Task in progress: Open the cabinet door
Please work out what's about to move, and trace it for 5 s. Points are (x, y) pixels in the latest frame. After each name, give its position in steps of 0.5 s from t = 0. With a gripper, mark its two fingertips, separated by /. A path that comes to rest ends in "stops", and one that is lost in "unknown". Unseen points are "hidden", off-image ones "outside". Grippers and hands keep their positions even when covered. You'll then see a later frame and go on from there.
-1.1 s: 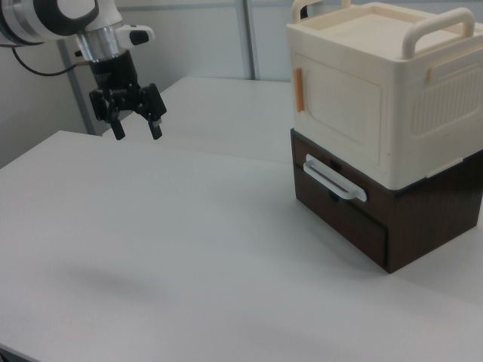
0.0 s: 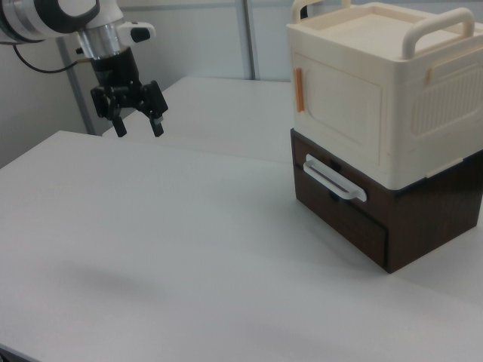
cream cabinet door: (337, 109) (337, 109) (337, 109) (337, 109) (337, 109) (337, 109) (332, 111) (325, 113) (320, 116) (319, 117) (318, 129)
gripper: (159, 135)/(125, 136) (206, 117)/(176, 115) (272, 99)/(249, 91) (297, 92)/(275, 82) (304, 90)/(293, 85) (302, 90)/(298, 89) (293, 95)/(289, 94) (271, 126)/(257, 119) (252, 87)/(228, 77) (273, 54)/(246, 45) (279, 85)/(251, 79)

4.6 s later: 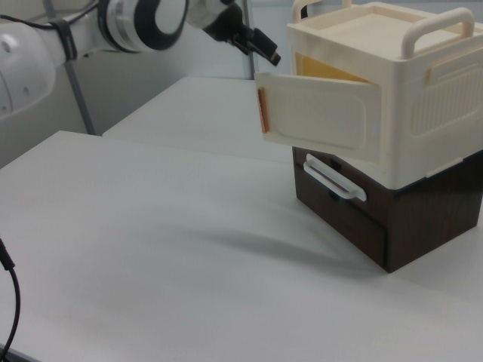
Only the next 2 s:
cream cabinet door: (318, 117) (318, 132) (317, 148) (329, 157) (338, 161)
gripper: (277, 61)/(250, 51) (277, 92)/(248, 88) (265, 112)/(232, 111) (211, 130)/(178, 127) (171, 136)/(139, 131)

